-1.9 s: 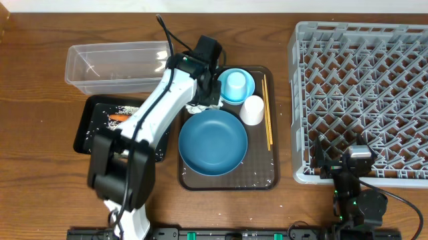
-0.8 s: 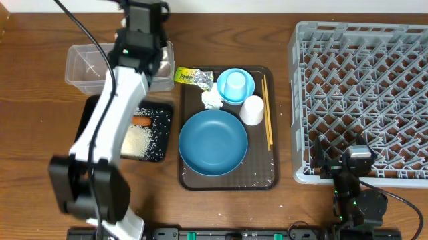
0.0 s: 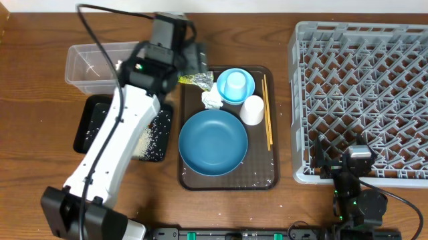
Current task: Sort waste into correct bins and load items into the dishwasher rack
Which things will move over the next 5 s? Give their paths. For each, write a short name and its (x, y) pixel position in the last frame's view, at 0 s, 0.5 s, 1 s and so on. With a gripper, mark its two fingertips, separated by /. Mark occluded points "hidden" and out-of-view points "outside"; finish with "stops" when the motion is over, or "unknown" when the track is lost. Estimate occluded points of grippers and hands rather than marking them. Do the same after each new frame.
yellow and silver wrapper: (194, 77) (194, 77) hidden hidden hidden hidden (173, 28) (158, 51) (150, 66) stops
robot's left gripper: (169, 56)/(202, 54) (191, 88)/(215, 67) (193, 95)/(209, 70) (198, 91)/(206, 77) (198, 91)/(204, 81) (202, 87)/(202, 86) (198, 57)/(199, 56) (137, 53)/(140, 49) (123, 71)/(140, 51) (183, 75)/(210, 61) (185, 94)/(207, 77)

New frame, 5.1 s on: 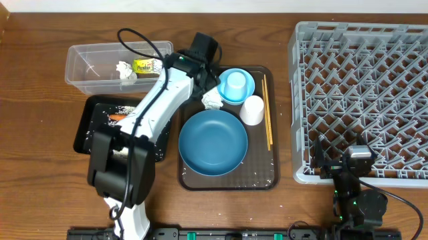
crumpled white napkin: (212, 97) (212, 97) (212, 97) hidden hidden (209, 92) (153, 17) hidden hidden (110, 77) (110, 77)
robot's left gripper: (183, 99)/(206, 84) (182, 97)/(208, 93) (185, 98)/(212, 97) (189, 94)/(215, 95) (194, 99)/(211, 100) (204, 81)/(205, 81) (156, 41)/(159, 40) (106, 67)/(126, 50) (100, 76)/(126, 52) (61, 176)/(75, 135) (60, 149)/(76, 113)

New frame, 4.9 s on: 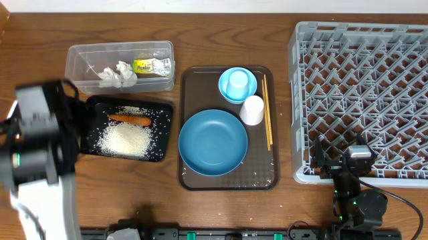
pale pink cup: (252, 110) (252, 110) (252, 110) (252, 110) (252, 110) (252, 110) (252, 110) (252, 110) (252, 110) (251, 111) (285, 68)
robot's left gripper: (63, 147)/(80, 110) (47, 173)/(59, 136) (44, 175)/(56, 138) stops
robot's right gripper: (317, 136)/(354, 135) (317, 137)/(354, 135) (317, 137)/(354, 135) (289, 153)/(304, 142) (306, 136)/(323, 129) (286, 100)/(323, 99) (242, 91)/(275, 82) (234, 114)/(263, 104) (240, 111)/(262, 103) (244, 112)/(261, 106) (263, 85)/(282, 81)

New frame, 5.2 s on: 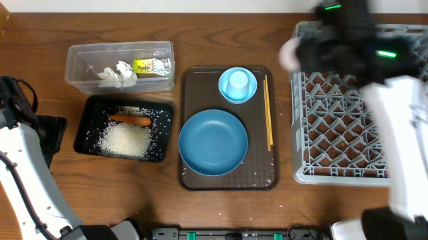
pale pink cup: (296, 54) (338, 71) (380, 88) (408, 99) stops
light blue cup: (237, 84) (237, 84) (237, 84) (237, 84) (237, 84) (237, 84) (237, 84) (237, 84) (256, 70) (276, 56) (271, 39)
robot's right gripper: (299, 54)/(321, 53) (412, 51)/outside (417, 81)/outside (406, 72)/outside (310, 33)/(347, 33) (227, 54)/(259, 50) (224, 78)/(253, 74) (230, 83)/(250, 81) (238, 55)/(258, 54) outside/(418, 3) (361, 14)/(388, 23)

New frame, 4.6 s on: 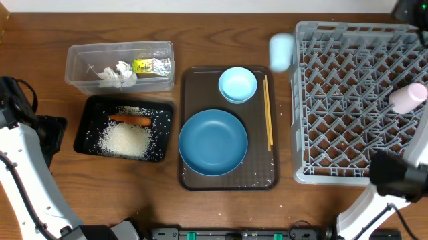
light blue cup: (282, 52) (267, 34) (253, 16) hidden (251, 17) (250, 19) (249, 19) (250, 19) (251, 17) hidden (356, 26)
robot's right gripper: (401, 6)/(427, 16) (330, 12)/(361, 18) (239, 15)/(271, 11) (234, 18)/(263, 15) (240, 24)/(268, 26) (239, 30)/(265, 33) (239, 28)/(264, 28) (238, 28)/(254, 27) (246, 29)/(246, 29) outside (348, 12)/(348, 12)

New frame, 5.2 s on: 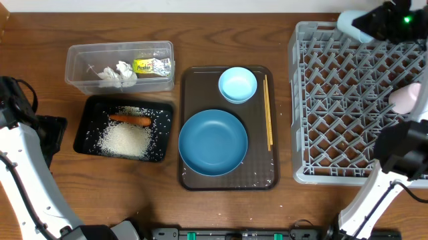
light blue cup: (356, 26) (360, 43) (355, 53) (358, 53) (358, 53) (361, 53) (366, 54) (369, 63) (365, 75) stops
robot's right gripper: (356, 24)/(356, 24) (362, 43)/(362, 43) (359, 53)/(359, 53) (369, 55)/(369, 55) (360, 53)/(360, 53) (363, 54)/(363, 54) (364, 59)/(364, 59) (381, 66)/(385, 76) (415, 41)/(426, 54) (298, 40)/(332, 46) (226, 67)/(253, 64)

